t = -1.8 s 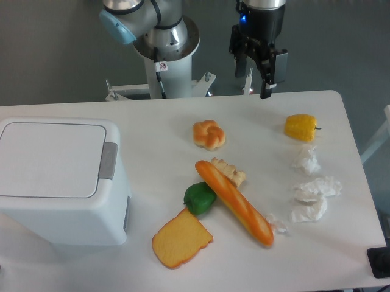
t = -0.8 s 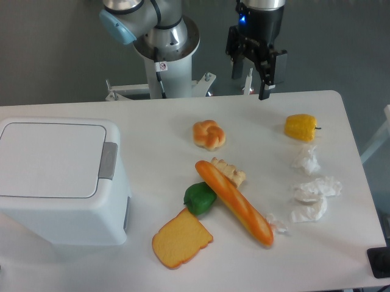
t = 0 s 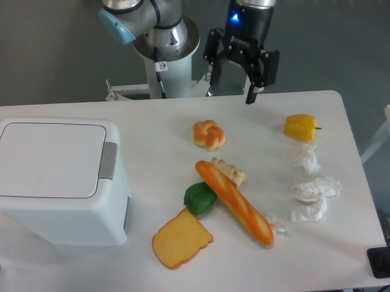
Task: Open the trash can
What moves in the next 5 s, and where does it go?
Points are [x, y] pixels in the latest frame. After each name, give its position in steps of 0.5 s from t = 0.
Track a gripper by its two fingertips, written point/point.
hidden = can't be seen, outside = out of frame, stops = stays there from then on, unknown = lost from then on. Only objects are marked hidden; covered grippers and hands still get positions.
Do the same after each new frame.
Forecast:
gripper: [249, 102]/[215, 85] [227, 113]/[189, 96] [213, 121]/[169, 105] [196, 135]/[149, 126] [186, 144]/[140, 135] [181, 150]/[136, 140] [176, 157]/[130, 146] [171, 162]/[126, 150] [169, 165]/[125, 151] [163, 172]/[119, 159] [163, 174]/[119, 161]

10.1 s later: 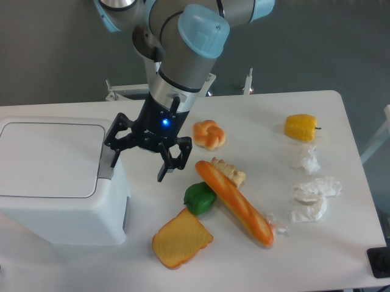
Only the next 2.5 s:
gripper: [157, 178]/[114, 165] [157, 178]/[115, 165] [157, 179]/[114, 166] [158, 179]/[115, 166] [162, 180]/[116, 162] [184, 179]/[141, 160]

